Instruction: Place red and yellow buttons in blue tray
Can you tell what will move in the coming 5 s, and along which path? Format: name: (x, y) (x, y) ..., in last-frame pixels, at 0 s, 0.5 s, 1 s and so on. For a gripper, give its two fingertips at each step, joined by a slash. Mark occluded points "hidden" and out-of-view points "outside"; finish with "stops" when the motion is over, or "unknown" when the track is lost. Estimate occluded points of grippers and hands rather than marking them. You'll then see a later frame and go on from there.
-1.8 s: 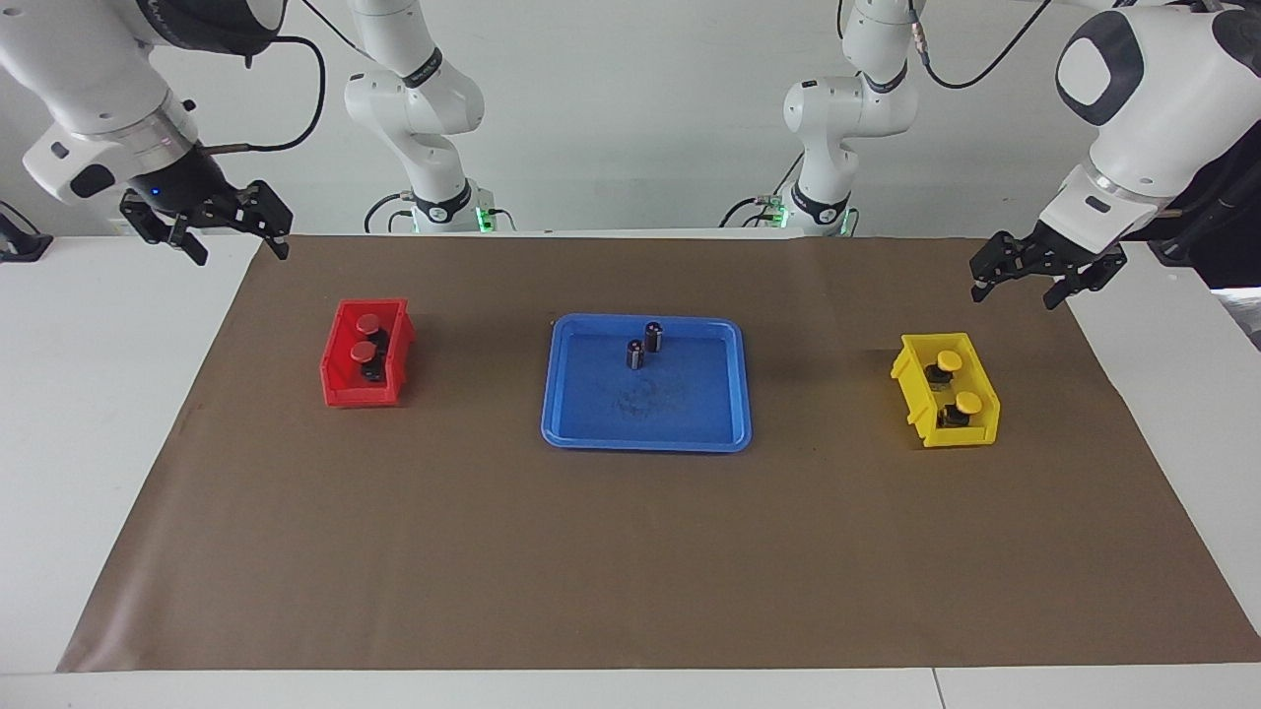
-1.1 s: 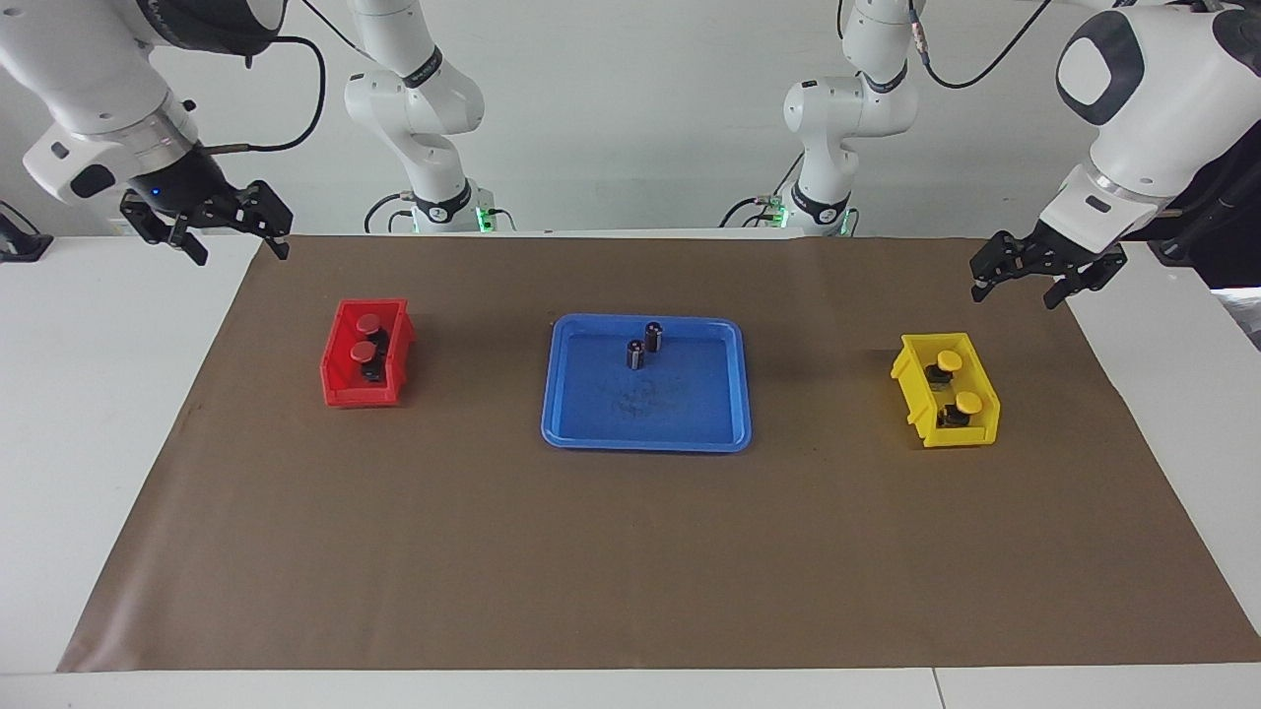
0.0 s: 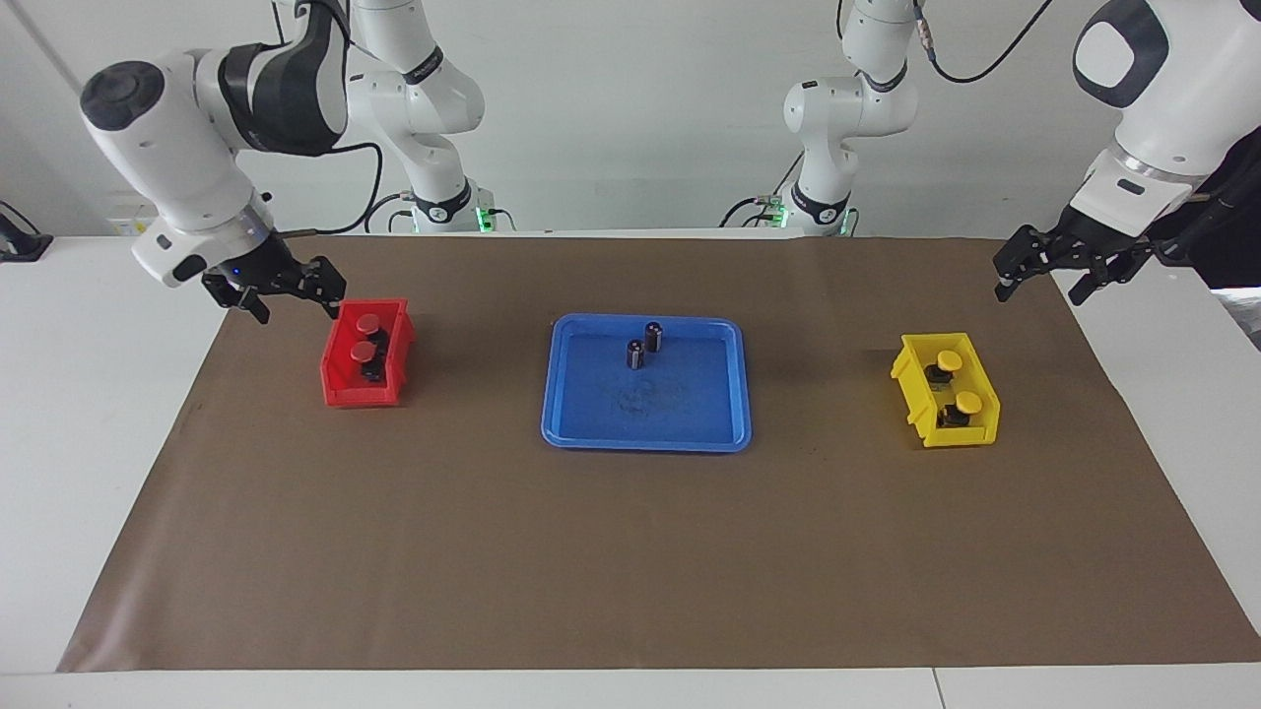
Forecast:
red push button: (368, 360) (368, 360) (368, 360) (368, 360) (368, 361) (358, 356) (360, 350) (496, 370) (606, 391) (615, 398) (616, 398)
yellow push button: (959, 410) (959, 410) (959, 410) (959, 410) (959, 410) (959, 410) (959, 410) (959, 410) (959, 410) (959, 410) (985, 387)
robot's left gripper: (1006, 297)/(1076, 299) (1004, 300)/(1073, 302) (995, 303)/(1064, 305) (993, 303)/(1061, 306) (994, 304)/(1061, 306) (992, 304)/(1059, 306) (980, 330)/(1044, 332) (954, 390)/(998, 390) (956, 402)/(993, 400) (950, 408)/(985, 406) (963, 408)/(987, 407)
robot's right gripper: (269, 320)/(334, 317) (320, 355)/(367, 352) (339, 359)/(378, 356) (346, 357)/(382, 355) (347, 358)/(379, 355) (350, 353)/(375, 350) (334, 339)/(362, 335) (489, 361)/(517, 360) (599, 393)/(625, 393) stops

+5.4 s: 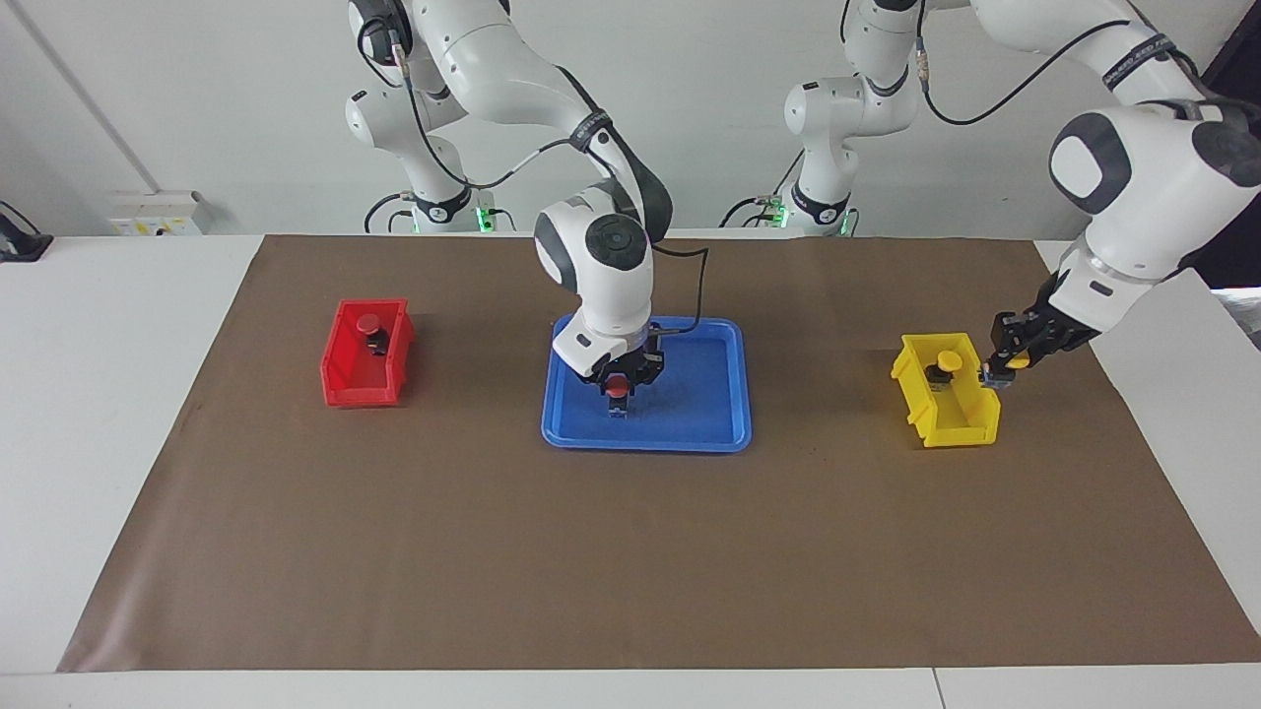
red push button: (372, 333) (372, 333) (372, 333) (372, 333) (372, 333) (372, 333) (371, 334) (368, 333) (382, 327) (464, 355) (561, 392)
yellow push button: (1005, 368) (834, 377) (717, 391) (678, 395) (667, 395) stops
robot's left gripper: (1001, 362)/(1028, 361) (826, 374)/(851, 369) (708, 392)/(732, 388) (658, 398)/(681, 394) (653, 398)/(678, 394) (714, 408)/(770, 399) (856, 380)/(918, 377) (965, 311)/(1029, 307) (977, 280)/(1044, 278) (976, 281)/(1042, 279) (968, 286)/(1034, 284)
robot's right gripper: (604, 392)/(630, 392) (542, 377)/(586, 380) (361, 334)/(404, 332) (343, 319)/(381, 314) (349, 325)/(383, 319) (350, 327)/(384, 322) (354, 329)/(382, 324) (356, 329)/(378, 325) (355, 315)/(381, 310) (497, 357)/(524, 355) (560, 387)/(586, 387)

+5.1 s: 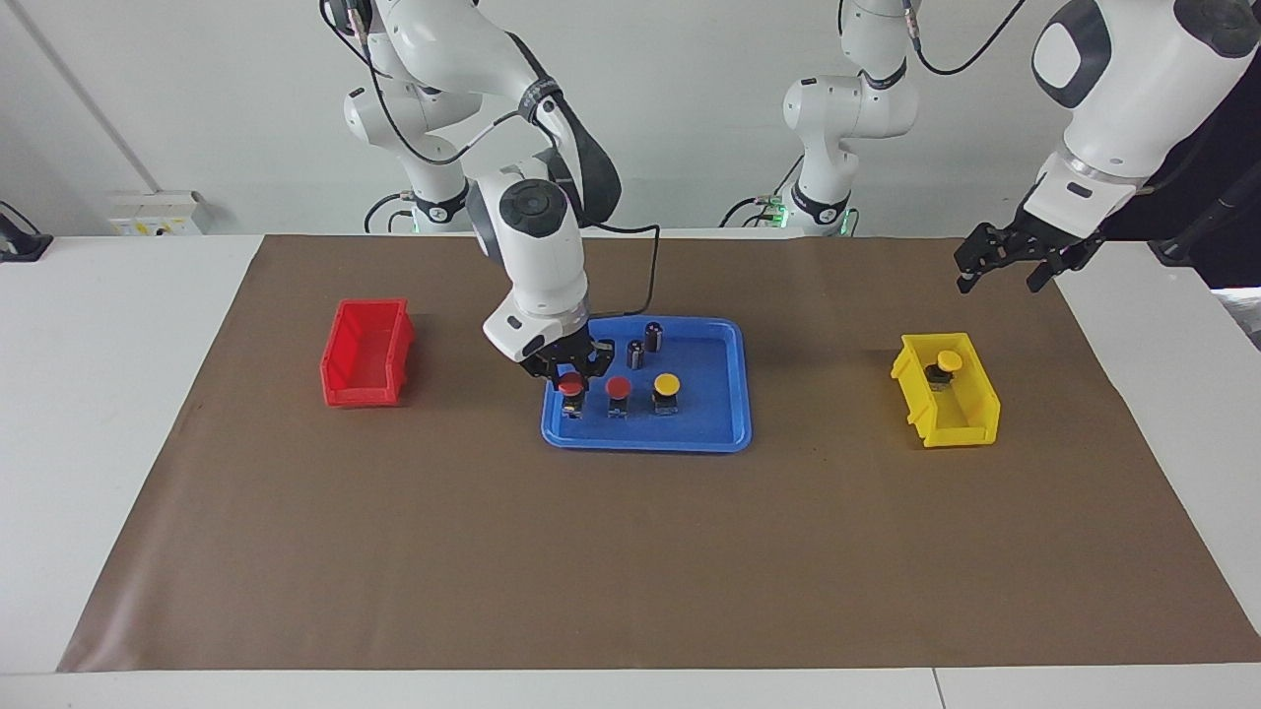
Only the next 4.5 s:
yellow push button: (944, 368) (944, 368) (944, 368) (944, 368) (944, 368) (990, 343) (847, 343) (742, 383) (716, 400) (715, 402)
robot's left gripper: (967, 289)/(1032, 287) (959, 336)/(1013, 335) (941, 355)/(980, 355) (938, 365)/(976, 365) (934, 364)/(966, 364) (976, 347)/(1002, 348) (851, 330)/(877, 328) (707, 381)/(731, 379) (703, 401)/(728, 399) (721, 381)/(776, 374)
robot's right gripper: (559, 387)/(584, 387) (561, 385)/(586, 386) (572, 386)/(596, 386) (548, 377)/(596, 377) (435, 341)/(498, 346) (276, 287)/(346, 294) (201, 256)/(275, 263) (204, 260)/(276, 268) stops

